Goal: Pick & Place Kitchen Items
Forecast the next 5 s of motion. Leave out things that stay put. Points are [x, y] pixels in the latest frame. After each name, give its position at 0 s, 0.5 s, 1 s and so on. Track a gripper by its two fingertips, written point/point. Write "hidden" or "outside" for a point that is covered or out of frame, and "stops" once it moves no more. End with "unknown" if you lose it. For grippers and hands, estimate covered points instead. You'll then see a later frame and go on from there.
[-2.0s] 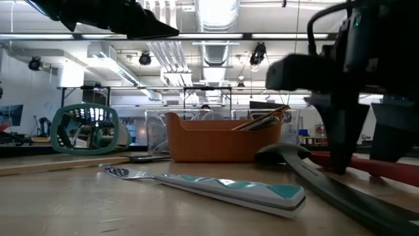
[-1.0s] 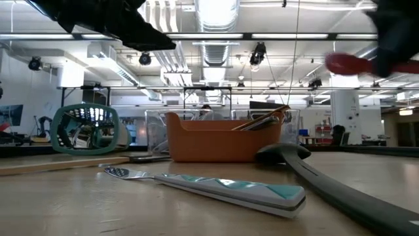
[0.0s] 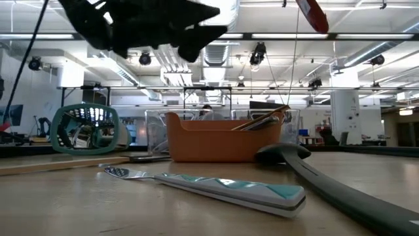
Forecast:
red silicone spatula: [310, 8] [310, 5] [307, 5] [301, 6] [292, 11] [263, 26] [221, 50] [194, 76] [190, 106] [190, 126] [190, 128]
robot's left gripper: [225, 29]/[218, 12] outside outside outside outside [268, 17]/[266, 12] [213, 52]/[213, 52] [190, 91]/[192, 89] [183, 118]/[184, 117] [187, 131]/[189, 129] [181, 116]/[188, 110]
robot's right gripper: outside outside outside outside outside outside outside [318, 12]/[322, 17] stops

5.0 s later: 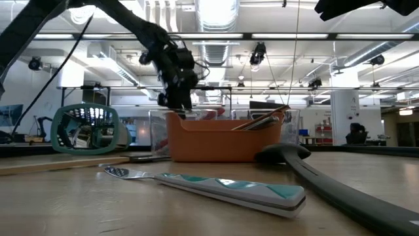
wooden-handled spatula: [80, 163] [80, 163] [80, 163] [80, 163] [80, 163] [80, 163] [80, 163] [80, 163] [78, 158] [78, 132] [106, 91]
robot's left gripper: [181, 116]/[188, 110] [161, 71]/[165, 61] [124, 55]/[124, 42] [94, 93]/[97, 82] [82, 121]/[92, 112] [96, 137]/[106, 132] [96, 160]/[106, 160] [94, 171]/[102, 174] [94, 168]/[96, 169] [100, 130]/[102, 130] [147, 70]/[149, 68]
robot's right gripper: [318, 13]/[322, 18] [317, 12]/[321, 18] [314, 13]/[317, 17] [301, 20]/[305, 24] [296, 25]/[300, 27] stops

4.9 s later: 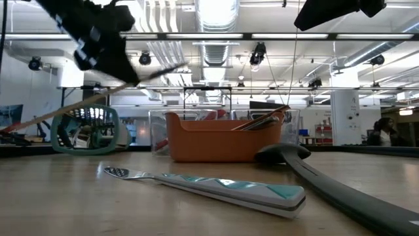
wooden-handled spatula: [94, 99] [154, 60] [208, 28] [232, 23] [234, 23] [234, 24] [234, 25] [252, 27] [274, 37] [278, 68] [274, 90]
robot's left gripper: [135, 84]/[137, 82] [191, 22]/[191, 18] outside outside outside outside outside [219, 22]/[211, 3] [190, 32]/[190, 19] [170, 31]/[171, 23] [164, 29]/[165, 21]
robot's right gripper: [296, 27]/[300, 29] [281, 11]/[284, 14] outside outside/[258, 9] outside/[250, 5] outside/[237, 5] [226, 1]/[230, 4] outside [267, 40]/[269, 42] [278, 80]/[280, 82] [272, 96]/[274, 97]

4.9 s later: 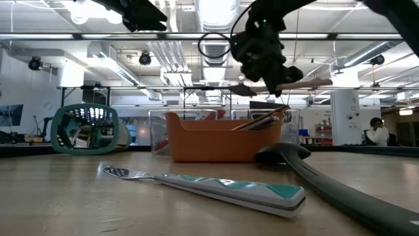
wooden-handled spatula: [275, 87] [270, 100] [278, 110] [276, 113] [272, 114] [273, 116] [276, 123] stops
robot's left gripper: [165, 28]/[166, 20] [162, 31]/[162, 23] [162, 31]/[162, 23] [162, 31]/[162, 23] [162, 32]/[162, 24] [161, 33]/[161, 25] [160, 35]/[160, 27] [159, 37]/[159, 29] [137, 58]/[135, 49] [105, 75]/[99, 67] [77, 96]/[74, 86]
robot's right gripper: [274, 93]/[276, 94] [266, 106]/[268, 107] [275, 116]/[278, 116] [273, 119]/[276, 120] [264, 122]/[269, 123] [261, 119]/[267, 121] [250, 89]/[258, 94] [269, 31]/[275, 34] [296, 3]/[301, 8] [341, 28]/[346, 31] [340, 48]/[346, 50]

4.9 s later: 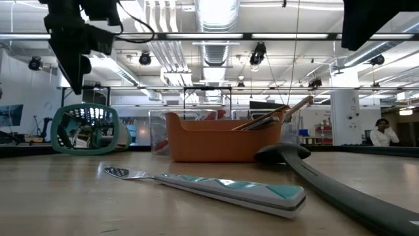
orange spatula with clear handle: hidden hidden hidden hidden hidden hidden hidden hidden hidden [8, 140] [49, 108]
robot's left gripper: [78, 91]/[75, 81] [93, 113]/[92, 104] [85, 124]/[82, 116] [34, 126]/[33, 121] outside outside outside outside outside outside [83, 98]/[83, 97]
robot's right gripper: [347, 48]/[352, 50] [307, 34]/[312, 41] [284, 70]/[291, 78] [319, 84]/[324, 87] [331, 86]/[336, 88] [327, 80]/[332, 82] stops

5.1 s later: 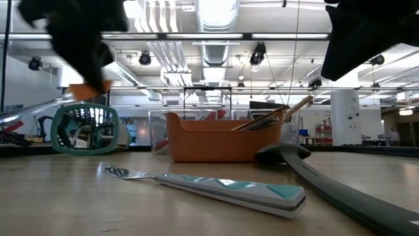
orange spatula with clear handle: [56, 102] [183, 32] [212, 21] [233, 14] [252, 8] [265, 5] [270, 6] [279, 16] [268, 44] [257, 88] hidden
robot's left gripper: [100, 92]/[100, 92] [204, 4]/[204, 3] outside outside outside outside outside outside outside outside outside
robot's right gripper: [326, 77]/[331, 79] [295, 28]/[300, 32] [264, 7]/[269, 10] outside outside/[264, 0] outside outside [271, 16]/[271, 16] [274, 49]/[274, 49] [264, 92]/[264, 92] [259, 120]/[259, 120]

